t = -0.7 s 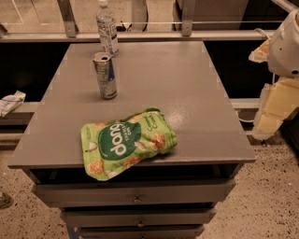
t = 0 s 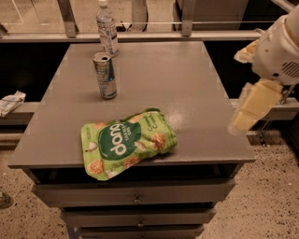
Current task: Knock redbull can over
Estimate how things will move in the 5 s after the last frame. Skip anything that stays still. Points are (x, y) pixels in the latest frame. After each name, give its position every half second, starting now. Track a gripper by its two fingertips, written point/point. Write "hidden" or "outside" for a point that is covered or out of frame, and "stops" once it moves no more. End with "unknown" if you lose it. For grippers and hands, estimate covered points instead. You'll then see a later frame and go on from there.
silver and blue Red Bull can: (105, 76) (105, 76) (105, 76) (105, 76) (105, 76) (104, 76) (102, 74) (100, 73) (105, 64) (113, 55) (118, 64)
robot gripper with yellow fingers: (233, 132)/(235, 57) (186, 112)/(200, 52) (155, 99)/(177, 46) (130, 91)/(158, 42) (102, 89)/(131, 46) (85, 86)/(110, 51) (85, 82)/(104, 56) (85, 77)/(97, 61) (92, 69)/(102, 54) (101, 63)/(110, 46) (109, 74)/(114, 54)

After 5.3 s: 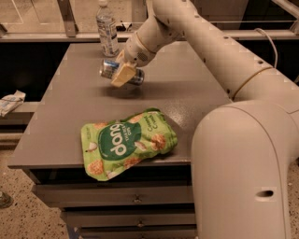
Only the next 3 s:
silver and blue Red Bull can: (122, 73) (127, 83) (128, 86) (130, 90) stops
robot gripper with yellow fingers: (114, 84)/(117, 63) (121, 96)/(120, 74) (124, 100)/(121, 77) (132, 105)/(116, 72) (135, 104)/(117, 68) (140, 98)/(134, 59) (158, 87)/(172, 49)

